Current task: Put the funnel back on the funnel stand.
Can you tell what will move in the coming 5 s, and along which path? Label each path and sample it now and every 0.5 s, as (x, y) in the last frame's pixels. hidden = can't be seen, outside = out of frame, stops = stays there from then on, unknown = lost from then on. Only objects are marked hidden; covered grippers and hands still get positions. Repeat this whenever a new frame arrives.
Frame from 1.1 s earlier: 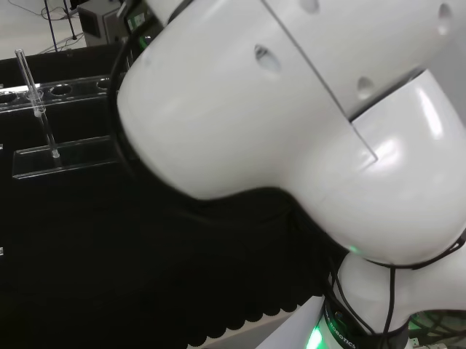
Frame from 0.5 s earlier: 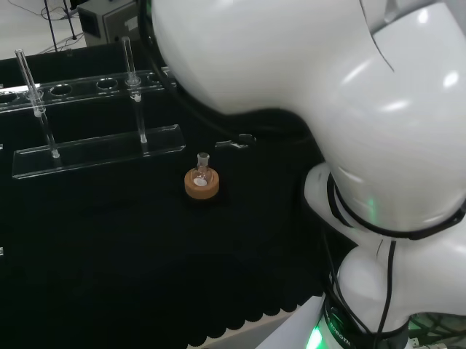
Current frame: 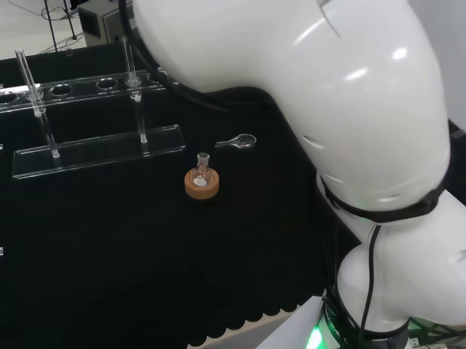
robot's hand: (190, 31) (173, 24) (170, 32) (166, 34) (163, 36) (161, 43) (163, 49) (162, 53) (158, 47) (157, 34) (160, 20)

